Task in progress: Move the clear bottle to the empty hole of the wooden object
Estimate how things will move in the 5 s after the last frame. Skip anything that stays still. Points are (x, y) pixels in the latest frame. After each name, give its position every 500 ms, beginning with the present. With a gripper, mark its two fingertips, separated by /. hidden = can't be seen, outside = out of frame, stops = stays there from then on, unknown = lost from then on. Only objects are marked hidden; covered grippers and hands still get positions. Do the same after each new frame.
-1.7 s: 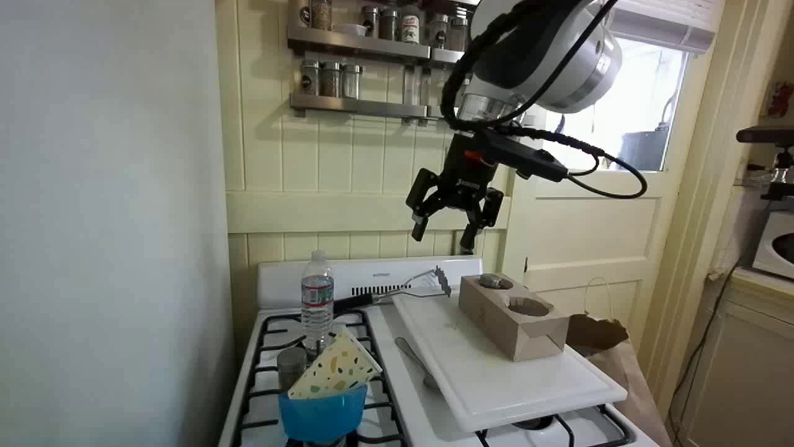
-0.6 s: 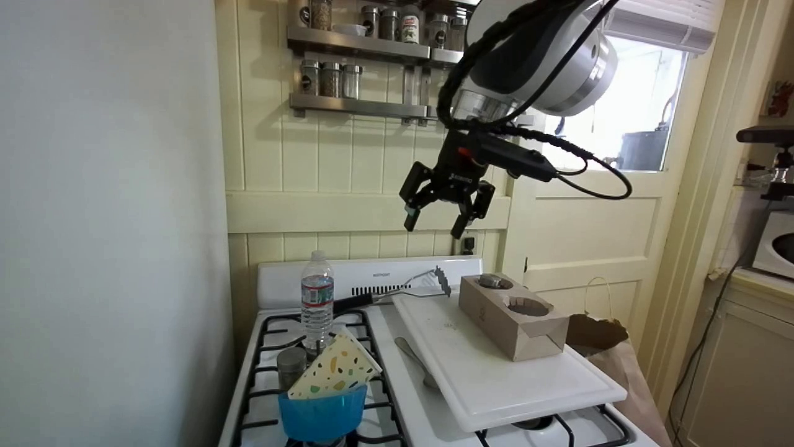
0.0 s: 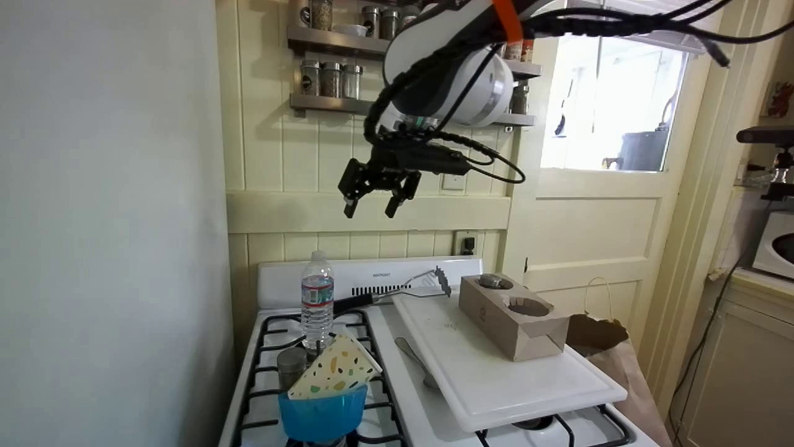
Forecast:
clear plastic water bottle: (318, 302) (318, 302) (318, 302) (318, 302) (318, 302) (317, 302) (316, 300) (315, 294) (323, 260) (360, 249) (401, 246)
gripper: (388, 215)/(350, 216) (366, 213)/(329, 214) (353, 241)/(315, 245) (340, 245)/(301, 250) (332, 252)/(302, 256) (328, 254)/(304, 257) (323, 256)/(309, 258) (323, 248)/(310, 250) (328, 207)/(313, 207) (382, 201)/(367, 201) (416, 194)/(400, 193)

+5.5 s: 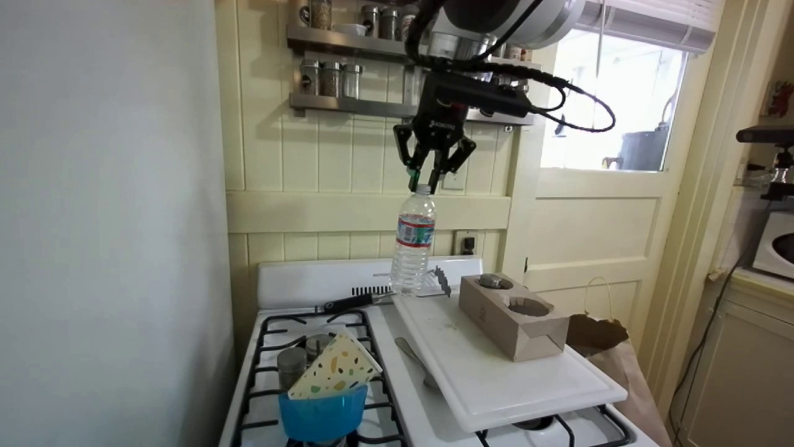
clear plastic water bottle: (413, 243) (437, 212) (480, 216) (515, 226) (521, 228) (527, 235) (540, 251) (545, 262) (542, 269) (535, 277) (525, 291)
gripper: (429, 192)/(413, 191) (457, 163)/(442, 160) (499, 171)/(483, 168) (542, 176)/(526, 173) (542, 177)/(526, 174) (547, 183)/(531, 180) (561, 205)/(544, 202) (566, 212)/(549, 209) (561, 218)/(545, 215) (554, 227)/(537, 225) (553, 234)/(533, 232)

